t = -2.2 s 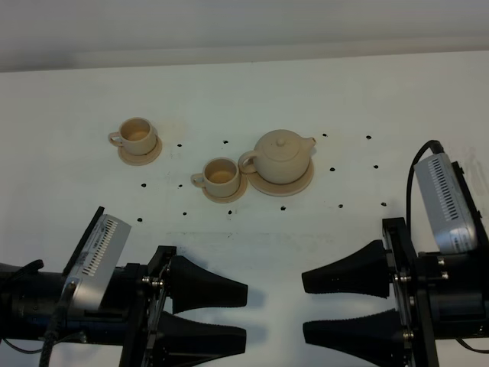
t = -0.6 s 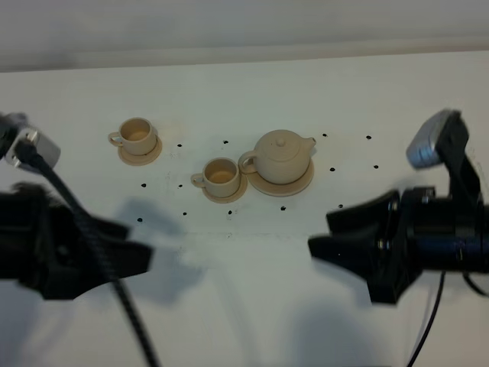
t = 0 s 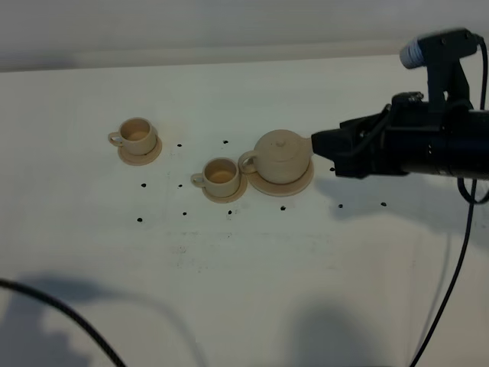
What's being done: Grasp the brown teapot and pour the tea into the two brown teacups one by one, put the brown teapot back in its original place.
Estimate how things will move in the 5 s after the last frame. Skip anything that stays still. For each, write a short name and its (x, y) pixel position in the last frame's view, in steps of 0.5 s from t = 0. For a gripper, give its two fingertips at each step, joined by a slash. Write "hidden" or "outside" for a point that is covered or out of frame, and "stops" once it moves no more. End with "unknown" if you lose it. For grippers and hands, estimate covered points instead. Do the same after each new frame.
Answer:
right gripper: (339, 128)/(313, 143) (332, 93)/(303, 108) (330, 79)/(301, 94) (333, 77)/(304, 92) (337, 67)/(308, 83) (313, 69)/(289, 87) (280, 87)/(265, 109) (263, 109)/(254, 133) (246, 131)/(243, 157) (238, 144)/(239, 171) (242, 146)/(242, 173)

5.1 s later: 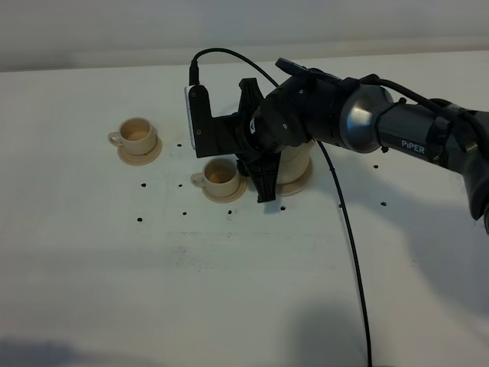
brown teapot: (280, 157) (280, 157) (280, 157) (280, 157) (278, 158) (274, 160) (272, 161) stops
right gripper: (242, 146)/(243, 173) (242, 148)/(243, 175) (244, 152)/(246, 178) (248, 156)/(251, 183) (248, 158)/(251, 186) (253, 168)/(257, 195) (267, 173)/(265, 194) (282, 178)/(273, 193) (295, 181)/(280, 191) (293, 176)/(275, 187) (291, 172)/(271, 183)

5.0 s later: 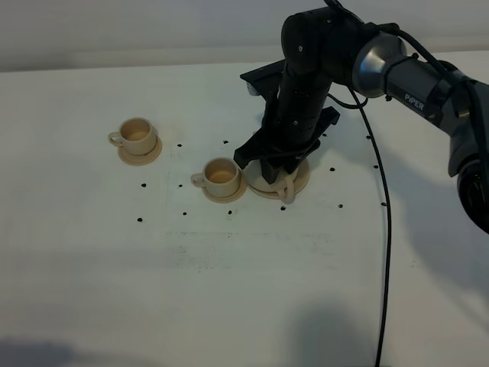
right gripper: (291, 171)/(270, 183) (296, 166)/(275, 178) (303, 166)/(282, 178) (303, 174)/(286, 185) (304, 175)/(290, 186) (305, 174)/(292, 185) (310, 175)/(298, 187) (309, 168)/(298, 181) (305, 170)/(294, 183) (305, 175)/(294, 188) (306, 176)/(295, 189)

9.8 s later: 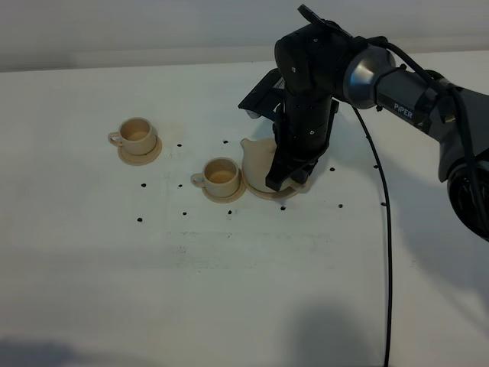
brown teapot: (271, 164) (243, 146) (214, 128) (186, 120) (159, 118) (165, 109) (169, 103) stops
right gripper: (308, 177)/(301, 183) (282, 159)/(276, 166) (256, 142)/(250, 148) (229, 131)/(223, 138) (200, 126)/(195, 132) (203, 114)/(200, 120) (206, 103)/(204, 110) (205, 98)/(204, 104) (204, 95)/(203, 102) (203, 92)/(203, 99) (199, 87)/(199, 93)

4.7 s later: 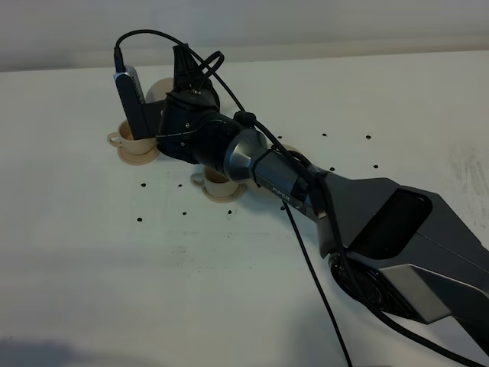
brown teapot: (171, 104) (166, 102) (163, 100) (164, 98) (164, 96) (165, 93) (165, 91) (165, 89) (165, 92) (166, 97) (169, 96)
right gripper: (202, 91)/(202, 98) (196, 84)/(198, 91) (192, 79)/(194, 85) (191, 76)/(194, 82) (190, 73)/(193, 80) (189, 69)/(192, 76) (187, 66)/(191, 72) (185, 63)/(189, 69) (188, 68)/(191, 74) (192, 75)/(194, 81) (199, 78)/(201, 84)

